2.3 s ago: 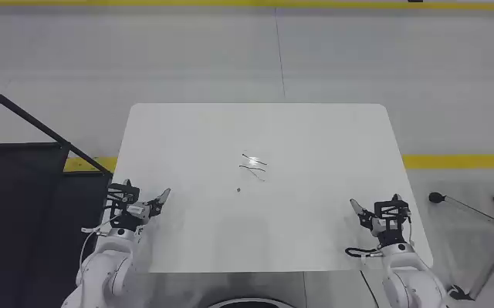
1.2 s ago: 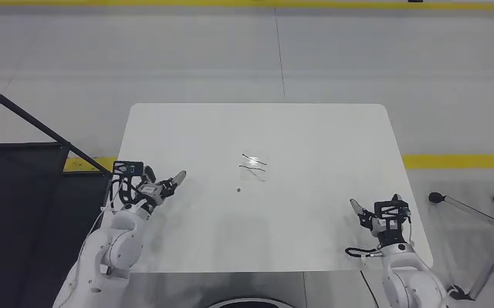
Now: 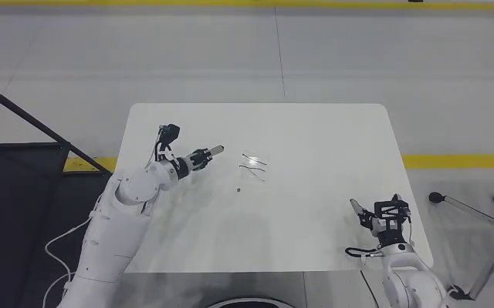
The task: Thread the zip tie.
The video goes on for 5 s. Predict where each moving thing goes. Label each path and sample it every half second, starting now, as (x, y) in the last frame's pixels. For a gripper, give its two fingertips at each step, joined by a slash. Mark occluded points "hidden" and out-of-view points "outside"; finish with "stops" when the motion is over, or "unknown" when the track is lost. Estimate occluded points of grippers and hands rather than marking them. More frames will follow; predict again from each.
black zip tie: (254, 159) (254, 159) (254, 159) (254, 159) (254, 159) (254, 159) (255, 159) (255, 153) (254, 146) (256, 144) (265, 149)
robot's left gripper: (200, 158)/(223, 146) (203, 158)/(226, 144) (226, 149)/(246, 142) (234, 149)/(250, 146) (238, 151)/(252, 148) (240, 150)/(251, 149) (243, 151)/(248, 150) (243, 148)/(243, 147) (240, 140)/(241, 140) (239, 139)/(240, 139) (252, 143)/(252, 143)
robot's right gripper: (349, 201)/(398, 196) (349, 201)/(398, 196) (349, 201)/(398, 196) (349, 201)/(398, 196) (349, 201)/(398, 196) (349, 201)/(398, 196) (349, 201)/(398, 196) (349, 201)/(398, 196) (331, 187)/(378, 178) (320, 180)/(366, 170) (300, 174)/(318, 174)

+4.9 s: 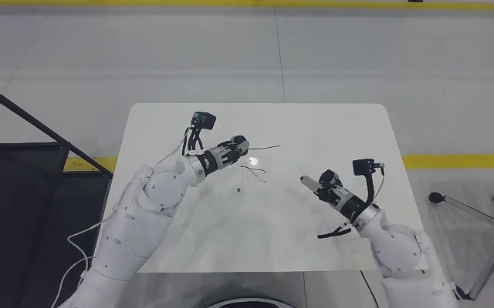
black zip tie: (264, 148) (267, 154) (271, 161) (274, 167) (275, 165) (276, 163) (286, 151) (291, 145) (290, 145) (287, 145) (283, 146)
robot's left gripper: (248, 142)/(249, 142) (254, 145)/(255, 145) (265, 157)/(266, 157) (265, 157)/(265, 157) (264, 156)/(264, 156) (263, 154)/(263, 154) (237, 137)/(260, 139) (240, 141)/(263, 144) (257, 147)/(275, 141) (277, 144)/(285, 139) (280, 143)/(286, 140)
robot's right gripper: (302, 178)/(324, 175) (296, 175)/(312, 175) (286, 171)/(295, 175) (283, 164)/(288, 170) (283, 163)/(285, 166) (284, 163)/(284, 163) (297, 150)/(297, 150) (301, 147)/(301, 147) (302, 143)/(302, 143) (293, 145)/(293, 145) (292, 146)/(292, 146)

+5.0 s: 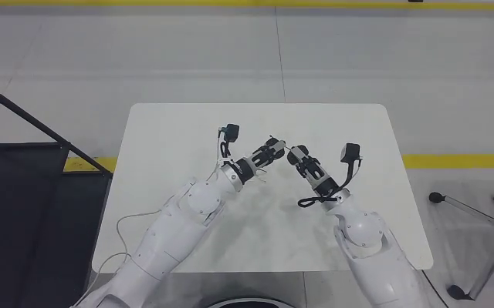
black zip tie: (283, 146) (283, 147) (283, 148) (283, 149) (269, 144) (239, 135) (212, 136) (196, 135) (186, 132) (180, 130) (179, 129)
robot's left gripper: (280, 143)/(286, 140) (282, 143)/(285, 141) (283, 145)/(286, 143) (283, 144)/(284, 144) (275, 138)/(275, 138) (230, 131)/(230, 131) (201, 130)/(201, 130) (198, 132)/(198, 132) (186, 128)/(186, 128) (179, 127)/(179, 127) (177, 126)/(177, 126)
robot's right gripper: (292, 146)/(292, 146) (292, 148)/(292, 148) (292, 149)/(292, 149) (292, 149)/(292, 150) (296, 144)/(296, 150) (291, 146)/(299, 153) (238, 170)/(266, 156) (218, 175)/(252, 155) (207, 179)/(243, 152) (224, 172)/(247, 153) (232, 171)/(247, 158)

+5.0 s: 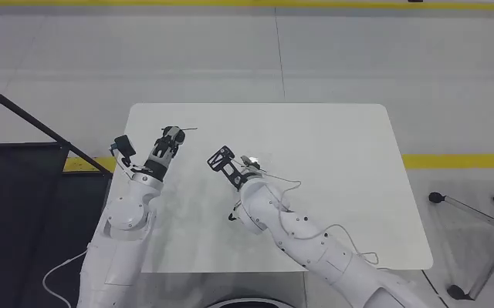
black zip tie: (179, 129) (179, 129) (180, 129) (192, 132) (224, 139) (245, 143) (249, 144) (256, 148) (262, 147) (271, 153) (272, 153)
black zip tie: (254, 169) hidden hidden hidden hidden (275, 128) (278, 118) (280, 114) (277, 118) (271, 125) (274, 127)
robot's left gripper: (177, 126)/(177, 126) (176, 126)/(176, 126) (177, 126)/(177, 126) (185, 127)/(185, 127) (228, 136)/(228, 135) (243, 137)/(243, 137) (250, 138)/(251, 138) (260, 139)/(260, 139) (264, 143)/(264, 143) (276, 149)/(276, 149) (276, 149)/(277, 149)
robot's right gripper: (232, 171)/(247, 158) (235, 168)/(244, 160) (240, 162)/(240, 161) (247, 144)/(247, 144) (266, 123)/(267, 123) (274, 119)/(275, 119) (285, 103)/(285, 103) (283, 108)/(284, 108) (275, 113)/(276, 113) (272, 121)/(272, 121) (274, 123)/(274, 123)

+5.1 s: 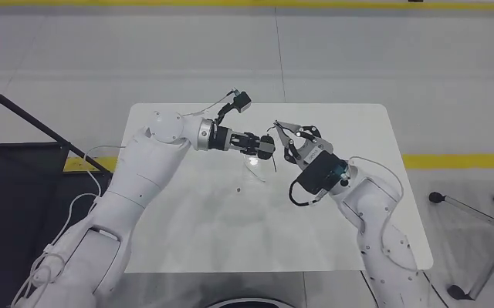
black zip tie: (274, 127) (275, 128) (275, 129) (276, 129) (275, 130) (274, 130) (274, 130) (274, 130) (273, 130) (270, 132) (267, 140)
robot's right gripper: (274, 123)/(274, 122) (276, 125)/(276, 125) (274, 125)/(274, 124) (276, 126)/(277, 125) (274, 126)/(275, 126) (274, 127)/(274, 126) (275, 126)/(275, 126) (275, 125)/(276, 124) (274, 126)/(275, 126) (271, 130)/(271, 130) (265, 140)/(265, 140)

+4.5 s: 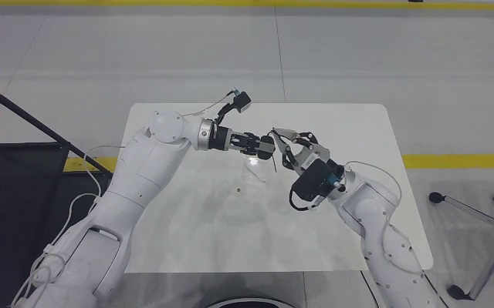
black zip tie: (272, 152) (274, 157) (273, 160) (273, 163) (272, 166) (272, 164) (272, 158) (272, 152) (271, 150) (272, 149) (273, 153)
black zip tie: (270, 132) (267, 140) (270, 140) (273, 139) (274, 138) (272, 138) (270, 138) (264, 141) (265, 139) (268, 139) (273, 140)
robot's left gripper: (276, 149)/(277, 149) (279, 153)/(279, 153) (278, 154)/(278, 154) (278, 157)/(278, 157) (277, 162)/(278, 162) (278, 160)/(278, 160) (278, 155)/(278, 155) (277, 148)/(277, 148) (276, 146)/(276, 146) (275, 144)/(276, 144) (279, 148)/(279, 149)
robot's right gripper: (271, 130)/(271, 130) (265, 140)/(265, 140) (268, 141)/(268, 140) (272, 134)/(273, 134) (277, 127)/(277, 126) (273, 131)/(273, 131) (267, 141)/(267, 140) (264, 145)/(264, 144) (264, 144)/(264, 144) (267, 143)/(267, 142) (273, 137)/(273, 137)

